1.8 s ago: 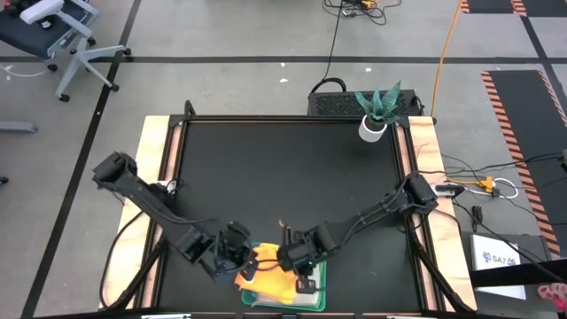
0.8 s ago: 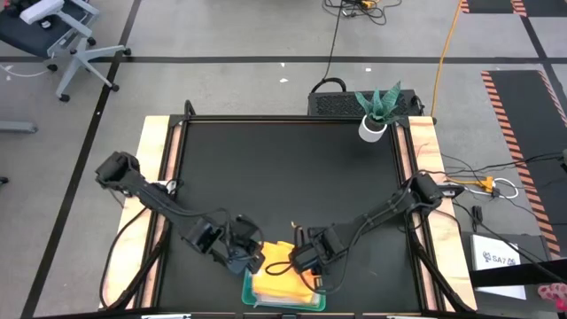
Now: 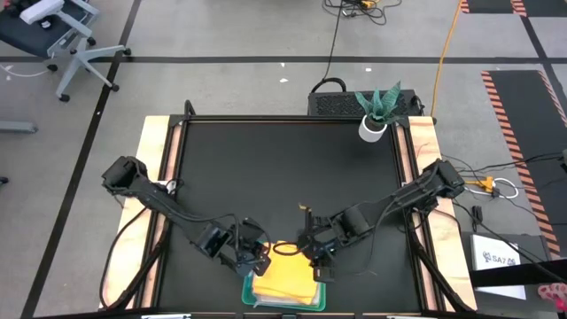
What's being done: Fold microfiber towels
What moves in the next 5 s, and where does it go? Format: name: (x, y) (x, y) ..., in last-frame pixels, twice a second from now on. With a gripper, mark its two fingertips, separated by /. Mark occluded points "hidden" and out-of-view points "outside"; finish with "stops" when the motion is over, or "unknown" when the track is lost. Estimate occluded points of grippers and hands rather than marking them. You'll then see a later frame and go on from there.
robot's left gripper: (267, 248)/(267, 248) (267, 247)/(267, 247) (252, 238)/(252, 238) (260, 242)/(260, 242) (260, 241)/(263, 245) (266, 236)/(269, 240) (268, 234)/(271, 239) (257, 230)/(261, 236) (259, 229)/(266, 238) (238, 205)/(245, 212) (250, 199)/(258, 206)
robot's right gripper: (312, 265)/(312, 253) (305, 265)/(305, 263) (309, 263)/(309, 263) (310, 263)/(310, 263) (311, 264)/(311, 264) (313, 264)/(313, 264) (312, 263)/(312, 263) (313, 263)/(313, 263) (313, 263)/(313, 263) (313, 263)/(313, 263) (314, 252)/(314, 252)

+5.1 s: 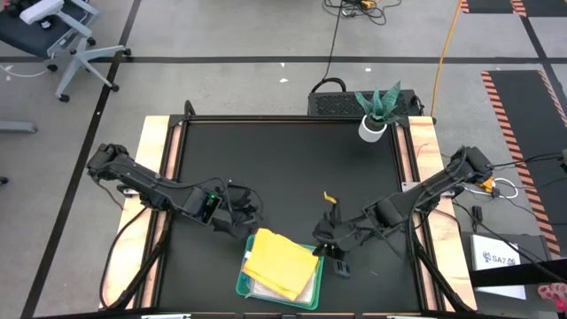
yellow microfiber towel: (280, 264) (279, 272) (277, 278) (278, 277) (278, 277) (279, 276) (281, 268) (284, 260) (285, 255) stops
green plastic basket with towels: (280, 274) (281, 279) (282, 284) (282, 284) (282, 284) (282, 282) (285, 274) (287, 266) (289, 261) stops
robot's left gripper: (251, 200)/(258, 207) (274, 230)/(280, 238) (266, 249)/(272, 257) (269, 230)/(274, 239) (268, 223)/(274, 232) (267, 223)/(273, 232) (267, 221)/(273, 230) (267, 221)/(273, 230) (266, 220)/(272, 229) (267, 213)/(273, 222) (267, 210)/(272, 220)
robot's right gripper: (315, 255)/(315, 255) (312, 262)/(312, 262) (311, 261)/(311, 261) (310, 260)/(310, 260) (310, 261)/(310, 261) (307, 257)/(307, 257) (303, 252)/(303, 252) (301, 229)/(301, 229) (315, 241)/(315, 241) (323, 264)/(325, 260) (309, 270)/(313, 265)

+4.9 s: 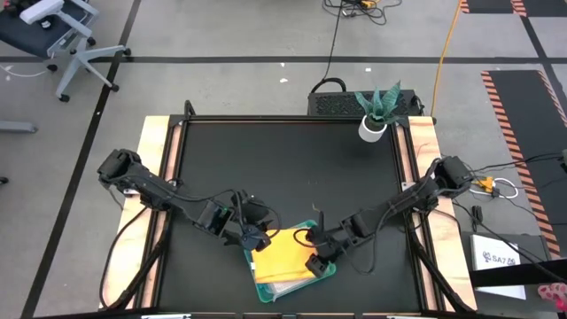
yellow microfiber towel: (285, 255) (285, 255) (285, 255) (289, 257) (293, 259) stops
robot's right gripper: (309, 270)/(313, 265) (312, 270)/(316, 267) (313, 267)/(319, 264) (307, 269)/(312, 266) (311, 269)/(311, 268) (329, 269)/(329, 269) (323, 260)/(323, 260) (328, 267)/(329, 267) (328, 267)/(331, 263) (330, 268)/(334, 264) (323, 247)/(326, 243)

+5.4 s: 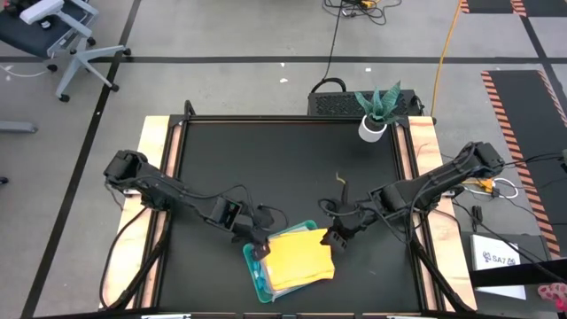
robot's left gripper: (265, 232)/(269, 242) (265, 235)/(266, 245) (261, 244)/(261, 255) (257, 244)/(260, 253) (259, 245)/(266, 251) (261, 248)/(268, 253) (264, 245)/(272, 250) (265, 248)/(266, 250) (262, 256)/(262, 256) (256, 260)/(256, 261) (262, 259)/(264, 260)

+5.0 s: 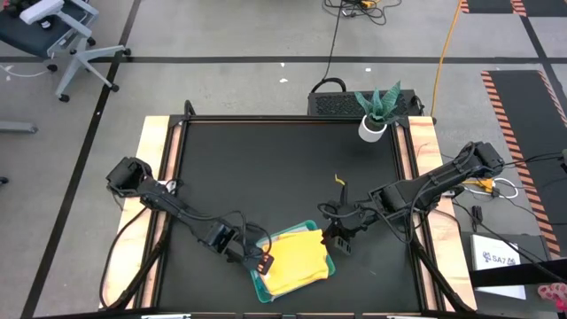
yellow microfiber towel: (292, 262) (291, 262) (290, 261) (291, 261) (292, 261) (293, 259) (296, 256) stops
robot's left gripper: (262, 259)/(264, 260) (259, 262)/(259, 263) (258, 255)/(259, 255) (262, 250)/(263, 251) (258, 264)/(259, 265) (256, 265)/(257, 266) (268, 250)/(268, 251) (275, 238)/(275, 238) (272, 241)/(273, 242) (269, 249)/(270, 250) (268, 253)/(273, 260)
robot's right gripper: (322, 243)/(323, 237) (322, 243)/(323, 237) (323, 244)/(324, 239) (320, 254)/(321, 248) (311, 244)/(313, 238) (313, 245)/(314, 238) (315, 244)/(316, 238) (316, 244)/(317, 238) stops

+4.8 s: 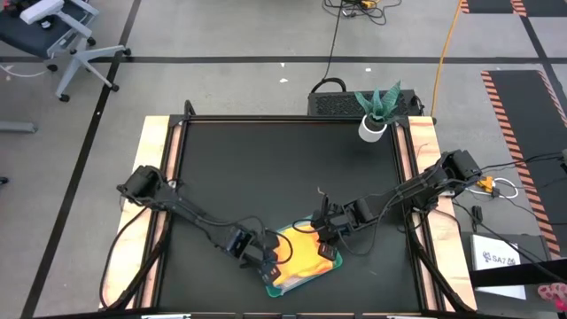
robot's left gripper: (270, 259)/(273, 264) (263, 246)/(268, 253) (266, 243)/(271, 249) (281, 245)/(286, 252) (280, 243)/(285, 250) (281, 229)/(284, 236) (272, 230)/(273, 238) (266, 233)/(268, 241) (265, 237)/(266, 246) (265, 234)/(266, 243) (264, 227)/(267, 235)
robot's right gripper: (318, 242)/(320, 236) (320, 241)/(321, 235) (325, 253)/(326, 248) (331, 256)/(331, 254) (328, 254)/(328, 250) (316, 243)/(316, 238) (312, 232)/(312, 227) (311, 230)/(312, 226) (311, 231)/(312, 226) (311, 232)/(311, 227) (311, 222)/(312, 216)

